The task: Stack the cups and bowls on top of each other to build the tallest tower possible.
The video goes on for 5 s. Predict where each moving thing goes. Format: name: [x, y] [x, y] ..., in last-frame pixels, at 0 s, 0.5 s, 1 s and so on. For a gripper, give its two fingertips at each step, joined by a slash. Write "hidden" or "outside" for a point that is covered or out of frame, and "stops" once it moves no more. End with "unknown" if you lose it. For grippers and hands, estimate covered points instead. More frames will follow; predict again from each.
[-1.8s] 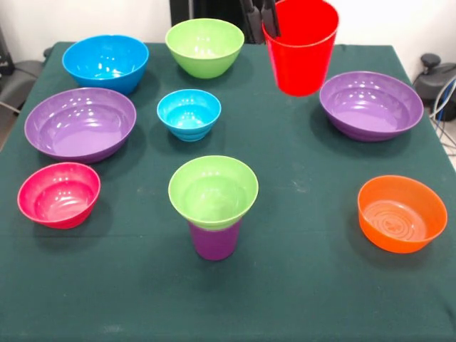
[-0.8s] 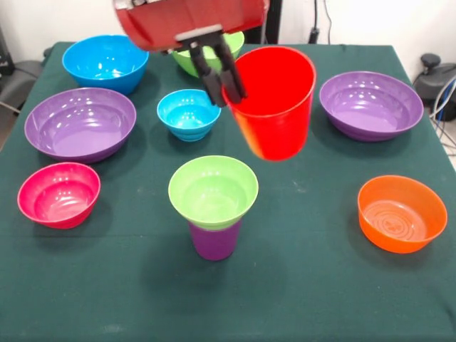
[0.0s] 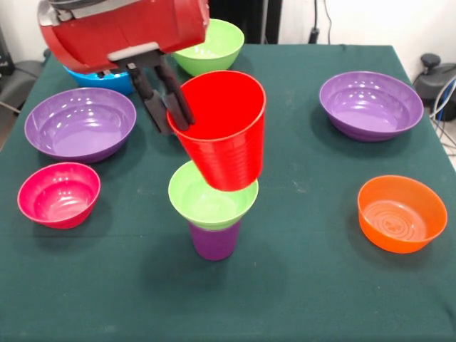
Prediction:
red cup: [219, 129] [205, 131] [195, 132] [197, 127] [219, 112] [229, 109] [215, 114] [193, 118] [187, 127] [194, 132] [205, 133]
gripper: [180, 127]/[180, 127] [166, 127]/[166, 127] [156, 129]/[156, 129] [157, 116]/[157, 116] [183, 98]/[183, 98] [198, 96]/[198, 96] [177, 103]/[177, 103] [153, 105]/[153, 105] [149, 114]/[149, 114] [158, 121]/[158, 121] [169, 122]/[169, 122]

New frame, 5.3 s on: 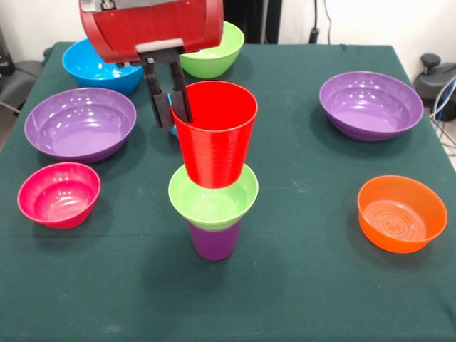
red cup: [214, 133] [217, 135] [220, 141] [222, 149] [220, 151] [204, 153] [180, 157] [198, 148] [222, 138] stops
gripper: [181, 124]/[181, 124] [184, 126]/[184, 126] [185, 130]/[185, 130] [192, 144]/[192, 144] [191, 146]/[191, 146] [171, 146]/[171, 146] [146, 150]/[146, 150] [174, 144]/[174, 144] [197, 133]/[197, 133] stops

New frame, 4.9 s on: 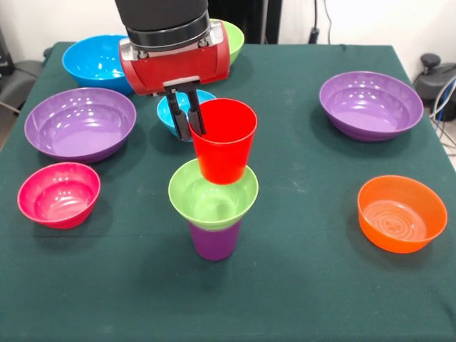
red cup: [223, 140] [223, 142] [222, 148] [218, 159] [215, 174] [218, 178] stops
gripper: [196, 136]/[196, 136] [197, 138]/[197, 138] [197, 142]/[197, 142] [191, 152]/[191, 152] [188, 171]/[188, 171] [193, 178]/[193, 178] stops

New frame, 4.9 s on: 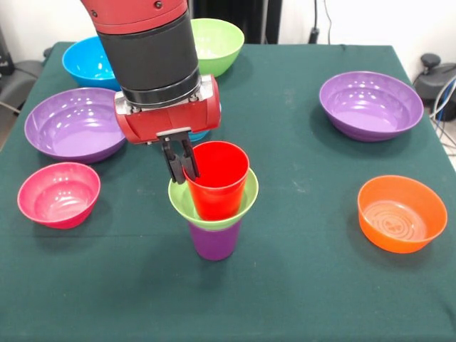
gripper: [190, 179]/[190, 179] [190, 179]/[190, 179] [189, 180]/[189, 180] [188, 180]/[188, 180] [188, 180]/[188, 180] [189, 180]/[189, 180] [192, 179]/[192, 179] [192, 179]/[192, 179] [191, 179]/[191, 179] [190, 179]/[190, 179] [210, 178]/[176, 185]

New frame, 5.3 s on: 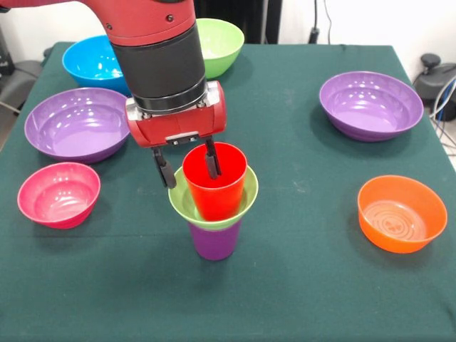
gripper: [213, 177]/[181, 184] [218, 170]/[186, 177] [198, 141]/[161, 147] [185, 115]/[142, 120] [201, 56]/[154, 62] [200, 17]/[158, 23] [192, 34]/[152, 40] [188, 69]/[151, 75] [187, 106]/[154, 113] [188, 116]/[159, 123] [185, 110]/[157, 118]

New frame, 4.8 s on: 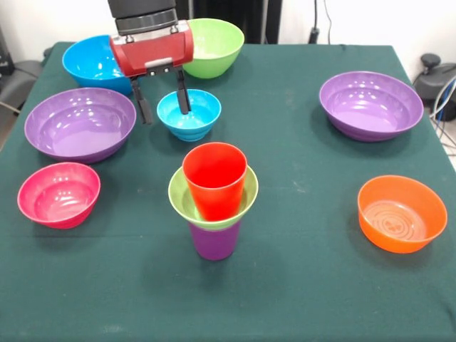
gripper: [185, 112]/[157, 120] [190, 112]/[163, 120] [207, 124]/[182, 132] [198, 126]/[174, 134] [176, 129]/[151, 137] [179, 135]/[155, 143] [183, 137]/[160, 145] [171, 132]/[147, 140] [158, 117]/[132, 124] [159, 112]/[133, 120] [166, 109]/[140, 117]

